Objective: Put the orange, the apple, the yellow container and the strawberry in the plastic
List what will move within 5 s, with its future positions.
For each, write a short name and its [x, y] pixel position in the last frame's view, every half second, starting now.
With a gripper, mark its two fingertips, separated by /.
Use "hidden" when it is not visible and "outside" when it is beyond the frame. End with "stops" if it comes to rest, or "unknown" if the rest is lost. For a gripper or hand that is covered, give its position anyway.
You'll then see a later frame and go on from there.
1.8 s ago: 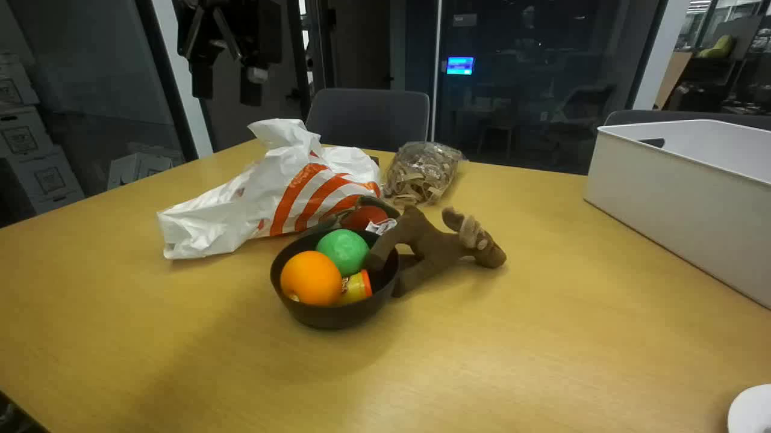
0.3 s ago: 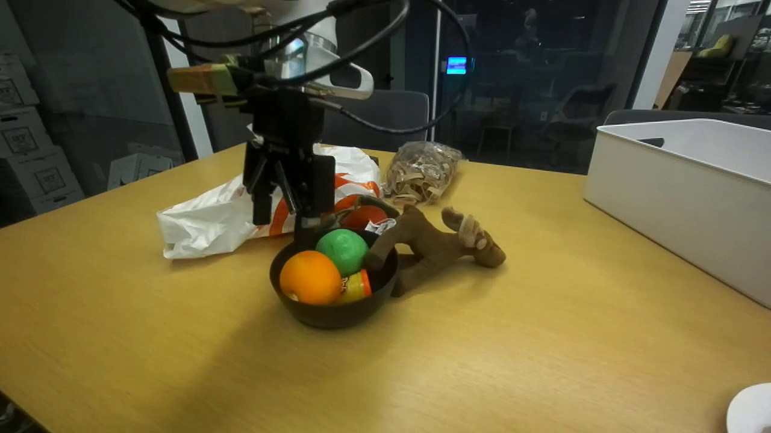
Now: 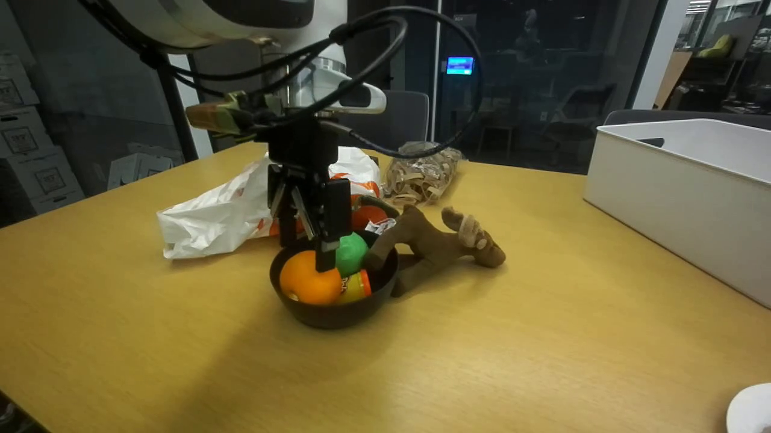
orange: [311, 279] [309, 280] [315, 278] [302, 213] [251, 157] [228, 139] [241, 150] [265, 167] hidden hidden hidden
gripper: [324, 270]/[289, 248] [327, 289]/[297, 265] [331, 290]/[307, 269] [328, 226]/[300, 210] [270, 146]/[233, 140] [241, 131]/[204, 130] [261, 153]/[229, 151] [285, 167]/[256, 165] [289, 160]/[256, 155] [267, 160]/[234, 151] [287, 209]/[259, 190]

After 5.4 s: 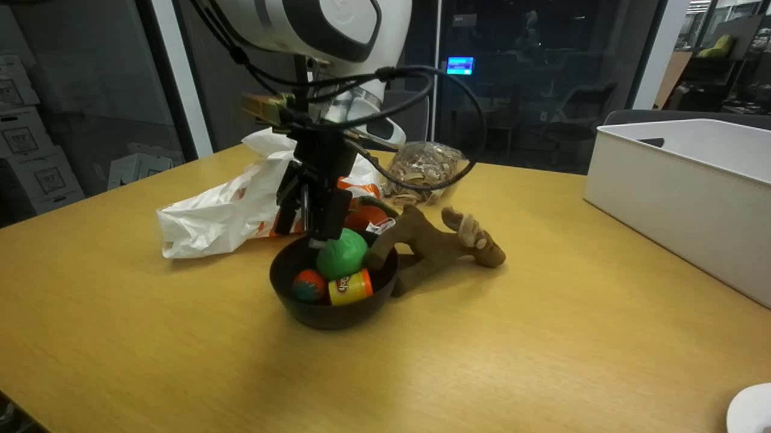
green apple: [342, 254] [344, 254] [347, 253] [344, 247] [305, 210] [235, 158] [209, 151] [247, 172] hidden hidden hidden
yellow container with orange lid: [351, 289] [351, 289] [349, 288] [349, 285] [348, 279] [347, 274] stops
gripper: [304, 265]/[281, 238] [326, 291]/[312, 253] [338, 280]/[327, 241] [338, 273]/[329, 243] [305, 232]/[294, 201] [219, 158]/[195, 138] [218, 158]/[189, 148] [267, 181]/[244, 175] [303, 187]/[285, 184] [312, 189]/[293, 186] [293, 188]/[272, 182]

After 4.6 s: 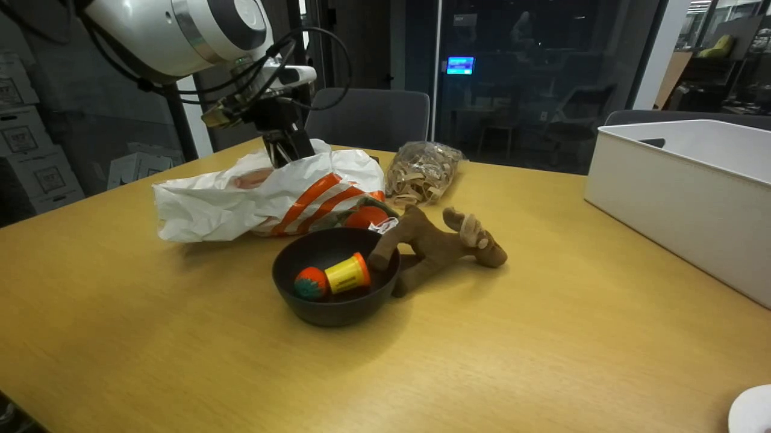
yellow container with orange lid: [347, 273] [347, 273] [346, 272] [346, 272] [346, 272] [347, 272] [345, 270] [332, 238] [318, 202] [251, 158] [232, 149]
gripper: [313, 188]/[293, 185] [285, 183]/[262, 176] [257, 138]/[226, 123] [275, 188]/[255, 165] [298, 266]/[292, 232] [322, 280]/[323, 243] [331, 288]/[333, 260] [337, 278]/[338, 261] [316, 226]/[312, 210] [236, 157]/[225, 147] [231, 155]/[215, 151]

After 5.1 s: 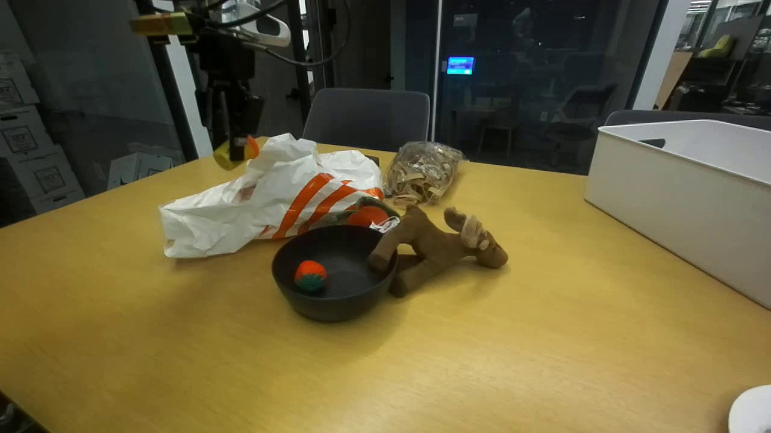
yellow container with orange lid: [236, 152] [260, 172] hidden hidden hidden hidden hidden hidden hidden hidden hidden
toy strawberry: [310, 275] [310, 275] [310, 275] [310, 275] [310, 275] [310, 275] [310, 275] [310, 273] [310, 267] [313, 246] [316, 222]
gripper: [237, 160]/[222, 156] [273, 191]/[260, 187] [294, 208]/[279, 202] [284, 183]/[255, 172] [282, 143]/[251, 120] [304, 191]/[288, 165] [313, 263]/[312, 231] [306, 278]/[311, 243] [308, 294]/[317, 257] [307, 298]/[313, 275] [319, 286]/[325, 266]

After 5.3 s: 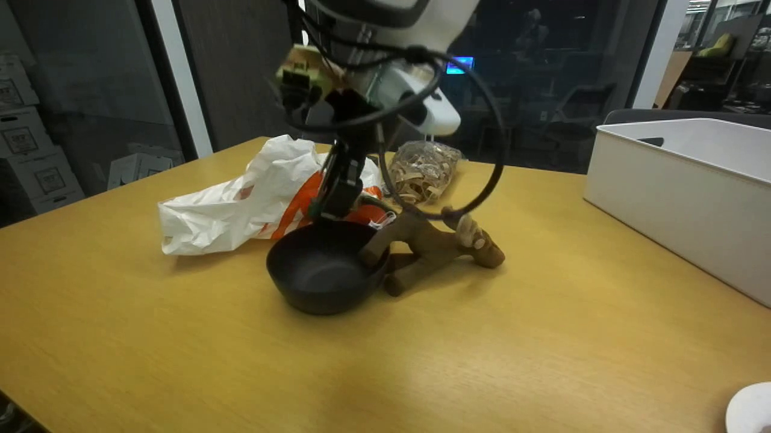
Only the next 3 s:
toy strawberry: [318, 207] [244, 122] [225, 148] [245, 174] hidden hidden hidden
gripper: [320, 232]/[322, 211] [257, 140]/[251, 126] [232, 162]/[221, 152] [282, 204]/[271, 197] [300, 215]/[285, 205] [288, 181]/[264, 161] [315, 143]/[293, 116]

